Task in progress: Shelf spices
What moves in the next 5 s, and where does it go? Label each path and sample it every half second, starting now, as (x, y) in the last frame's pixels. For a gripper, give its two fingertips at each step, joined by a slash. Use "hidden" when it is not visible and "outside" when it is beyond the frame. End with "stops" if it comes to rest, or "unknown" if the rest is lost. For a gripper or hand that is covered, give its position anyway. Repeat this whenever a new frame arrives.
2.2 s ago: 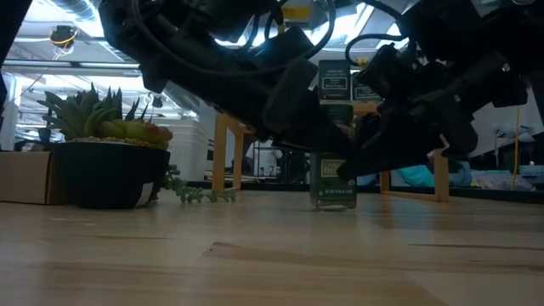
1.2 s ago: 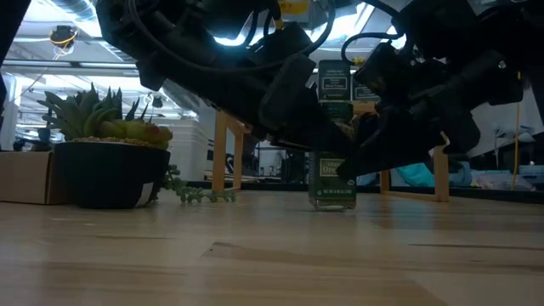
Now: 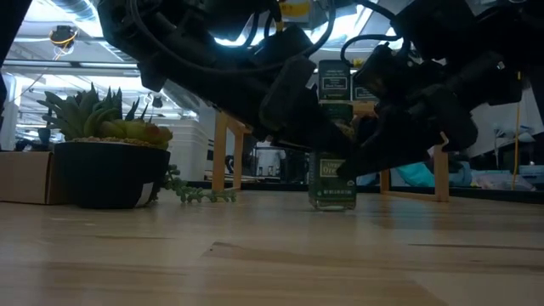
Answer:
green oregano spice bottle: (334, 156) (330, 158) (329, 158) (325, 150) (305, 101) (280, 42) (264, 47) (255, 65) (261, 72) stops
robot's left gripper: (338, 150)/(350, 149) (336, 151)/(348, 151) (334, 152)/(346, 153) (330, 154)/(343, 155) (310, 96)/(321, 97) (283, 26)/(291, 22) (270, 46)/(274, 41) (262, 64)/(264, 59) (268, 77)/(269, 73) (265, 80)/(271, 74) (260, 57)/(264, 51)
robot's right gripper: (335, 169)/(326, 168) (325, 175)/(325, 176) (337, 181)/(332, 180) (365, 192)/(357, 188) (387, 211)/(377, 206) (386, 210)/(375, 205) (384, 209)/(373, 204) (383, 208)/(372, 203) (383, 207)/(372, 203) (383, 207)/(372, 203) (376, 183)/(366, 181)

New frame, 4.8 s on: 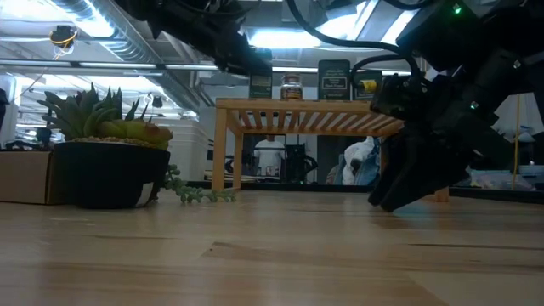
robot's left gripper: (265, 77)/(270, 73) (237, 18)/(241, 8) (180, 29)/(170, 10) (177, 55)/(162, 35) (172, 77)/(147, 55) (160, 93)/(128, 75) (147, 128)/(112, 113) (147, 129)/(112, 113) (143, 129)/(108, 112) (143, 80)/(108, 57) (141, 65)/(105, 41)
robot's right gripper: (381, 206)/(371, 201) (375, 121)/(366, 125) (426, 20)/(411, 38) (471, 23)/(446, 45) (483, 48)/(454, 67) (491, 46)/(458, 66) (490, 69)/(457, 84) (488, 77)/(456, 92) stops

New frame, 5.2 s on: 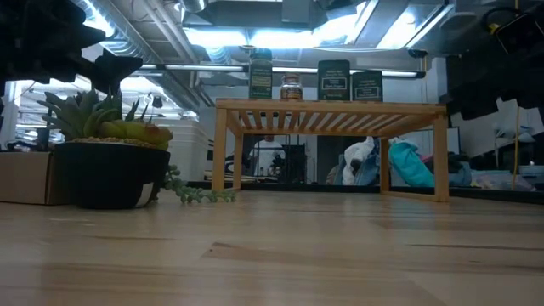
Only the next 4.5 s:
robot's right gripper: (489, 79)/(456, 93) (492, 46)/(459, 66) (494, 35)/(460, 56) stops

